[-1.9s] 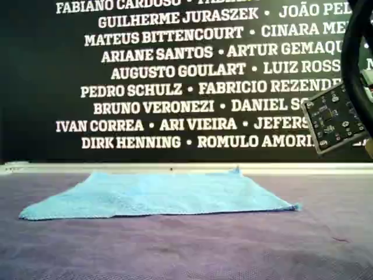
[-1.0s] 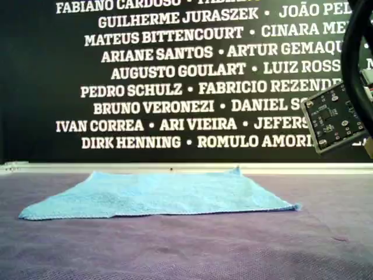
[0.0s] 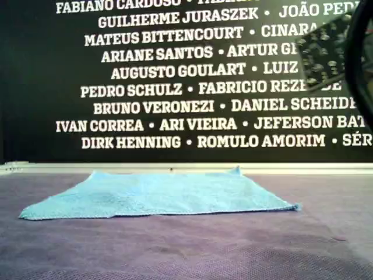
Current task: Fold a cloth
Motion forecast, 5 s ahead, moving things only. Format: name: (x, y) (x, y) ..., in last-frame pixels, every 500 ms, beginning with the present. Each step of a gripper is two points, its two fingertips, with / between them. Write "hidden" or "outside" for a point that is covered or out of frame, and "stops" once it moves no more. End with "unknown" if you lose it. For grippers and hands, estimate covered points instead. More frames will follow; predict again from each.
left gripper: outside outside (0, 211)/(8, 187) (0, 218)/(27, 195) (21, 221)/(51, 200) (30, 220)/(59, 200) (42, 218)/(69, 196) (44, 218)/(71, 195) (44, 218)/(64, 201) (34, 220)/(49, 206) (21, 222)/(32, 211)
right gripper: outside (308, 146)/(295, 122) (296, 153)/(285, 132) (290, 187)/(280, 167) (289, 195)/(280, 176) (284, 211)/(276, 192) (280, 211)/(271, 193) (274, 206)/(266, 189) (273, 207)/(268, 198) (278, 206)/(274, 199) (284, 205)/(280, 198)

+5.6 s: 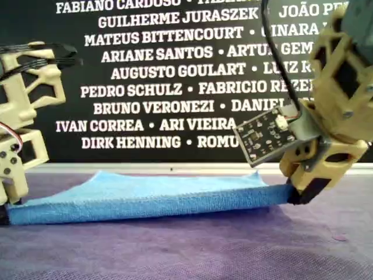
light blue cloth: (161, 198) (165, 197) (167, 171) (172, 176) (174, 176) (178, 174) (178, 180) (176, 182) (175, 185) stops
left gripper: (6, 224)/(13, 217) (10, 218)/(17, 210) (52, 167)/(56, 163) (88, 157)/(92, 152) (95, 161)/(99, 157) (102, 158)/(106, 154) (97, 168)/(102, 163) (90, 160)/(97, 151) (63, 103)/(76, 88) outside outside
right gripper: (291, 202)/(288, 196) (293, 183)/(290, 177) (277, 134)/(274, 128) (265, 139)/(262, 135) (258, 144)/(256, 140) (260, 151)/(258, 147) (264, 158)/(261, 153) (272, 143)/(266, 131) (305, 55)/(293, 41) outside outside

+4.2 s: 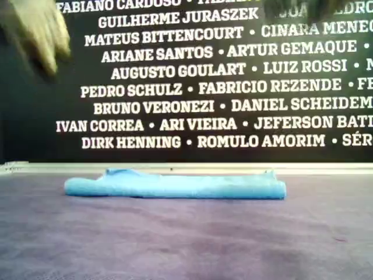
left gripper: (52, 80)/(68, 63) outside outside outside outside (29, 201)/(49, 174) (62, 200)/(79, 174) (74, 197)/(89, 172) (83, 196)/(96, 172) (85, 195)/(98, 176) (86, 195)/(92, 187)
right gripper: (318, 19)/(304, 5) outside (325, 97)/(321, 89) (323, 134)/(320, 126) (307, 177)/(302, 164) (285, 194)/(276, 171) (280, 200)/(272, 178) (275, 199)/(268, 178) (272, 199)/(267, 180) (272, 198)/(268, 186) (271, 198)/(269, 192)

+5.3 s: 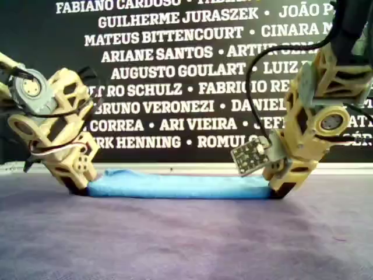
light blue cloth: (178, 185) (174, 170) (167, 191) (165, 196) (163, 201) (156, 203) (154, 207) stops
left gripper: (86, 195)/(91, 188) (75, 166)/(79, 160) (47, 194)/(51, 187) (35, 197)/(40, 190) (24, 200)/(29, 192) (13, 209)/(23, 194) outside outside outside outside outside
right gripper: (271, 198)/(269, 192) (273, 163)/(270, 157) (277, 199)/(275, 193) (283, 203)/(280, 196) (288, 206)/(285, 199) (281, 200)/(276, 185) (286, 184)/(276, 164) (304, 174)/(293, 150) (326, 172)/(316, 146) (318, 201)/(305, 175) (306, 227)/(293, 204)

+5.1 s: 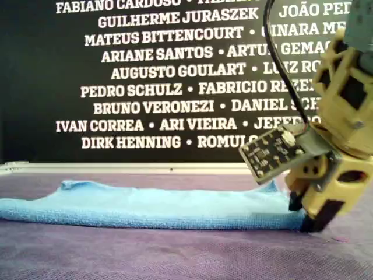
light blue cloth: (155, 208) (154, 208) (153, 205) (141, 200) (121, 197) (104, 198) (88, 200) (82, 201) stops
right gripper: (304, 232)/(291, 210) (298, 229)/(290, 213) (288, 201)/(283, 193) (225, 176)/(222, 170) (128, 162)/(125, 157) (77, 166)/(74, 161) (37, 175)/(34, 170) (54, 171)/(49, 156) (165, 152)/(155, 135) (238, 103)/(227, 88) (302, 48)/(290, 35)

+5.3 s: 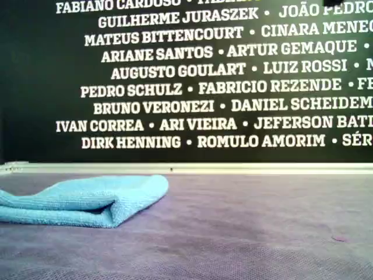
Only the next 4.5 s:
right gripper: (341, 14)/(328, 3) (348, 77)/(338, 69) (353, 123)/(346, 117) (357, 138)/(350, 131) outside outside outside outside outside outside

